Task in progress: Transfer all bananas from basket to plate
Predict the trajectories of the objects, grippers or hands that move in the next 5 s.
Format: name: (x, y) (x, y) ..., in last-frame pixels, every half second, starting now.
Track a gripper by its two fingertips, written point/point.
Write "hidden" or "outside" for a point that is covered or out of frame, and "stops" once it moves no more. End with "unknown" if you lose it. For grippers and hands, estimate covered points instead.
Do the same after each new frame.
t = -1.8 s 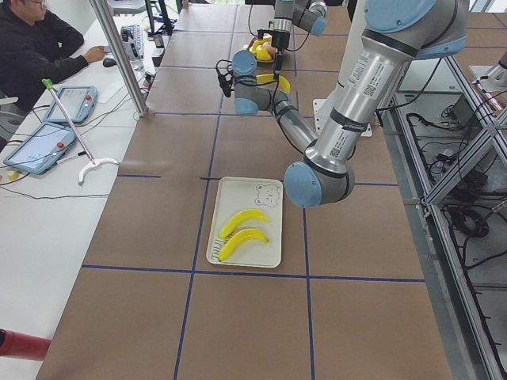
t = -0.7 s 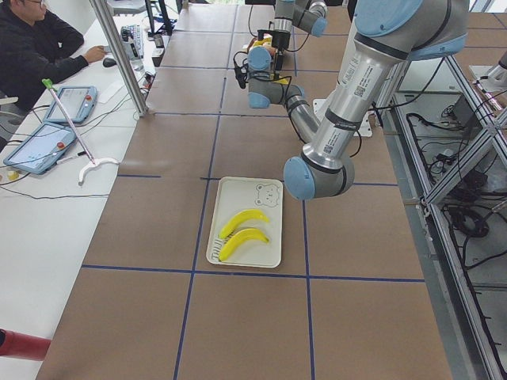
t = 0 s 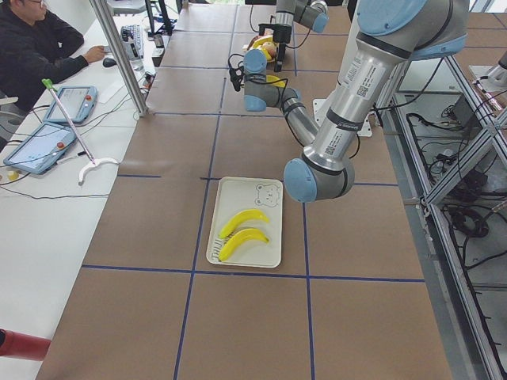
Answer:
yellow banana: (269, 82) (257, 128) (245, 174) (245, 193) (242, 201) stops
robot's left gripper: (259, 87)/(257, 80) (238, 131)/(236, 124) (237, 183)/(236, 177) (237, 202)/(235, 192) (236, 207)/(233, 188) (237, 190)/(233, 170) (235, 176)/(230, 156) (235, 172)/(230, 152) stops
robot's right gripper: (277, 73)/(275, 74) (273, 69)/(271, 69) (268, 68)/(267, 67) (266, 67)/(266, 66) (265, 65)/(264, 64) (263, 52)/(264, 49) (270, 40)/(271, 34) (273, 38)/(275, 33) (271, 41)/(274, 35) (271, 42)/(274, 37) (270, 33)/(271, 31)

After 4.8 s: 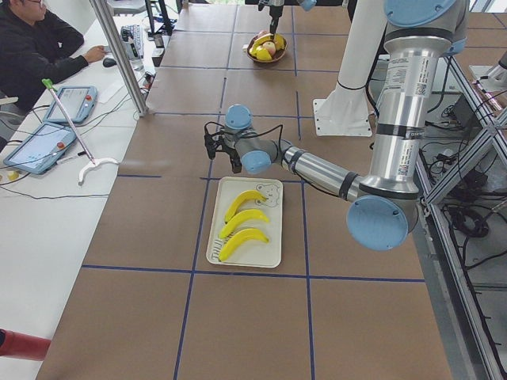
yellow banana: (268, 40) (256, 37) (244, 34) (248, 52) (258, 75) (257, 76) (255, 77) (255, 78) (251, 86) (245, 105) (240, 147)
robot's left gripper: (234, 171)/(229, 151) (234, 171)/(229, 151) (232, 163)/(227, 143) (233, 128)/(226, 109) (244, 100)/(237, 81) (248, 90)/(241, 71) (250, 88)/(245, 70) (249, 84)/(247, 77) (248, 85)/(246, 79) (237, 120)/(236, 114) (231, 169)/(229, 163)
robot's right gripper: (272, 40)/(273, 37) (265, 19)/(266, 18) (246, 26)/(246, 26) (246, 59)/(247, 59) (255, 73)/(255, 73) (258, 76)/(258, 76) (258, 76)/(258, 76) (258, 76)/(258, 76) (259, 72)/(259, 73) (258, 68)/(258, 69) (257, 67)/(257, 68)

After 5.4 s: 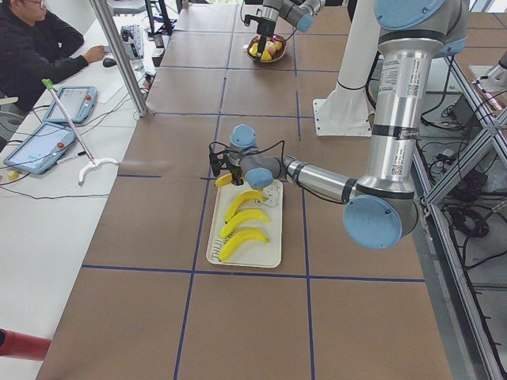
robot's left gripper: (234, 183)/(232, 177) (234, 187)/(232, 180) (234, 190)/(230, 172) (227, 190)/(224, 170) (203, 214)/(206, 192) (204, 260)/(210, 233) (222, 278)/(225, 249) stops
robot's right gripper: (256, 64)/(256, 65) (251, 53)/(251, 52) (243, 40)/(243, 38) (236, 29)/(235, 23) (236, 10)/(233, 5) (241, 5)/(239, 1) (244, 8)/(243, 3) (248, 5)/(248, 0) (249, 1)/outside stops

